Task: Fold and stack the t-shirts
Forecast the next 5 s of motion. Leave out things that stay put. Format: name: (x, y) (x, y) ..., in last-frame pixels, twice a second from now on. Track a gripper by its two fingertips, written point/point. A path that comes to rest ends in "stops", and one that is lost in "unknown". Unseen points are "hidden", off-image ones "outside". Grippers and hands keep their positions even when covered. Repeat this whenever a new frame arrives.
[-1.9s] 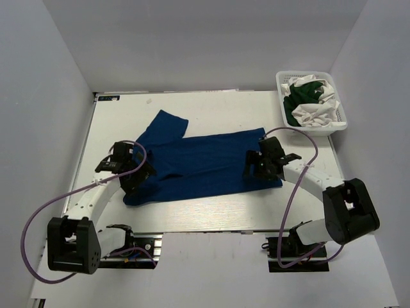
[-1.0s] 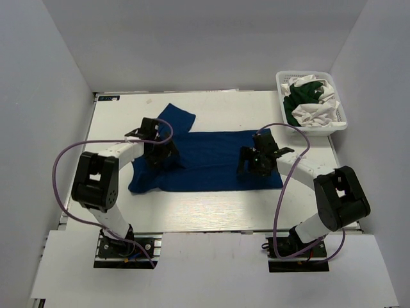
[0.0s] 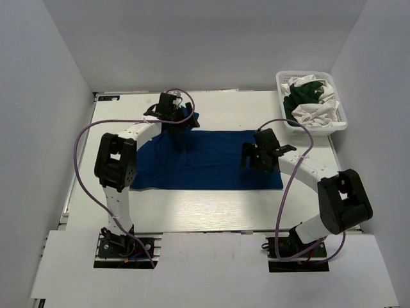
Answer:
robot's left gripper: (182, 130)/(198, 125) (154, 159)/(172, 152) (137, 190)/(154, 180) (132, 194)/(150, 183) (146, 112)/(165, 102) (161, 104)/(178, 101) (160, 105)/(175, 104) (169, 106)/(169, 106) (166, 111)/(166, 111) (163, 113)/(163, 113) (158, 119)/(158, 119)
robot's right gripper: (240, 167)/(258, 170) (243, 165)/(261, 167) (243, 171)/(261, 174) (244, 169)/(262, 171) (251, 135)/(270, 140) (256, 130)/(275, 134) (258, 136)/(276, 140) (256, 129)/(273, 134) (253, 128)/(269, 134) (261, 130)/(262, 131) (260, 136)/(260, 136)

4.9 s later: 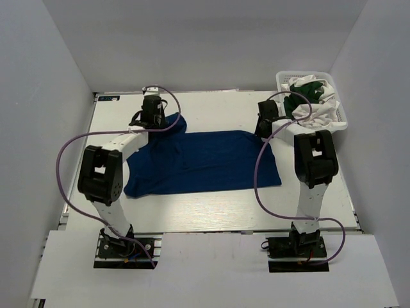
blue t-shirt with white print: (201, 160) (203, 164) (204, 167) (204, 169) stops
robot's left gripper: (159, 117)/(159, 117) (152, 139)/(152, 139) (147, 170)/(147, 170) (131, 190)/(147, 176) (141, 162)/(157, 149) (149, 161)/(165, 151) (153, 166)/(170, 156) (157, 167)/(173, 157) (147, 156)/(163, 144) (145, 161)/(160, 149) (144, 161)/(159, 149)
robot's right gripper: (260, 135)/(260, 135) (261, 133)/(261, 133) (266, 137)/(266, 137) (267, 144)/(285, 151) (236, 140)/(253, 142) (247, 150)/(265, 154) (261, 155)/(280, 161) (261, 153)/(280, 159) (192, 161)/(205, 151) (164, 171)/(173, 157) (162, 178)/(170, 164)

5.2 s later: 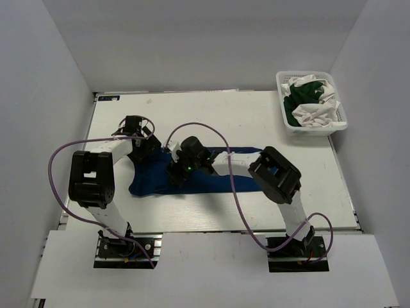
blue t-shirt with white print: (206, 171) (205, 171) (205, 171) (205, 170) (199, 156) (186, 151) stops
robot's left gripper: (144, 161)/(158, 148) (142, 161)/(156, 148) (135, 154)/(151, 142) (153, 172)/(168, 161) (164, 124)/(177, 114) (181, 103)/(191, 94) (182, 102)/(193, 94) (162, 97)/(177, 90) (161, 193)/(176, 185) (165, 214)/(180, 205) (173, 209)/(173, 209)
robot's right gripper: (168, 183)/(176, 169) (187, 186)/(198, 172) (219, 149)/(237, 149) (246, 155)/(264, 158) (232, 172)/(248, 172) (203, 236)/(212, 224) (194, 215)/(205, 200) (205, 188)/(222, 184) (202, 205)/(217, 202) (203, 202)/(215, 202) (209, 203)/(209, 203)

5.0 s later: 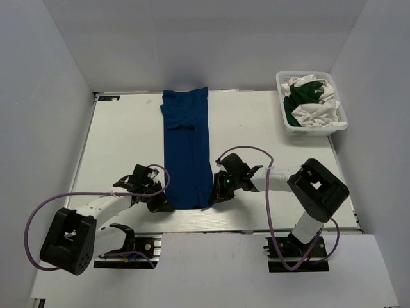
blue t-shirt with white print: (186, 149) (186, 146) (186, 133) (186, 127) (186, 126) (186, 126) (186, 126) (186, 126) (187, 128) (188, 133) (195, 149)
robot's left gripper: (173, 209)/(173, 209) (170, 190)/(170, 190) (173, 156)/(173, 156) (172, 137)/(172, 137) (169, 131)/(175, 127) (159, 126)/(175, 117) (159, 164)/(175, 154) (159, 166)/(173, 158) (170, 160)/(170, 160) (172, 171)/(172, 171) (170, 170)/(170, 170)
robot's right gripper: (209, 203)/(209, 203) (210, 194)/(210, 194) (201, 157)/(201, 157) (200, 133)/(200, 133) (194, 125)/(201, 125) (194, 129)/(209, 128) (202, 148)/(219, 145) (206, 162)/(222, 158) (206, 159)/(213, 157) (212, 165)/(212, 165) (211, 174)/(211, 174)

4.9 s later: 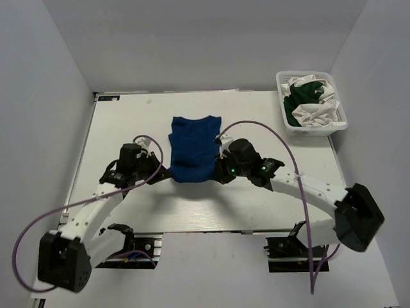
blue t-shirt with white print: (195, 150) (195, 148) (195, 146) (197, 138) (197, 132) (197, 131) (197, 130) (197, 130) (195, 129) (191, 129) (160, 121)
robot's left gripper: (172, 175)/(172, 175) (169, 152)/(169, 152) (170, 128)/(170, 128) (180, 114)/(180, 114) (169, 111)/(185, 102) (179, 116)/(194, 108) (178, 115)/(193, 108) (166, 111)/(182, 103) (164, 133)/(180, 127) (177, 131)/(177, 131) (139, 120)/(139, 120)
robot's right gripper: (211, 176)/(211, 176) (207, 157)/(207, 157) (214, 143)/(214, 143) (220, 126)/(220, 126) (216, 112)/(231, 114) (200, 114)/(212, 115) (202, 106)/(212, 111) (209, 111)/(222, 114) (231, 136)/(248, 140) (245, 152)/(263, 156) (251, 154)/(270, 158)

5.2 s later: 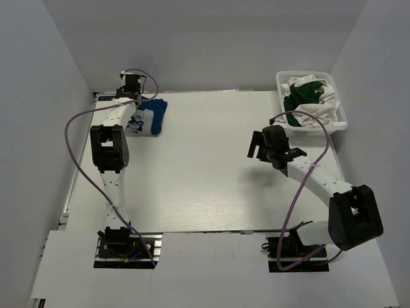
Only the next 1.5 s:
blue t-shirt with white print: (143, 117) (120, 112) (116, 112) (116, 112)
robot's left gripper: (123, 109)/(123, 109) (103, 110)/(103, 110) (89, 107)/(107, 105) (117, 99)/(137, 92)
robot's right gripper: (251, 151)/(270, 155) (248, 140)/(267, 143) (250, 142)/(269, 145) (256, 153)/(275, 158)

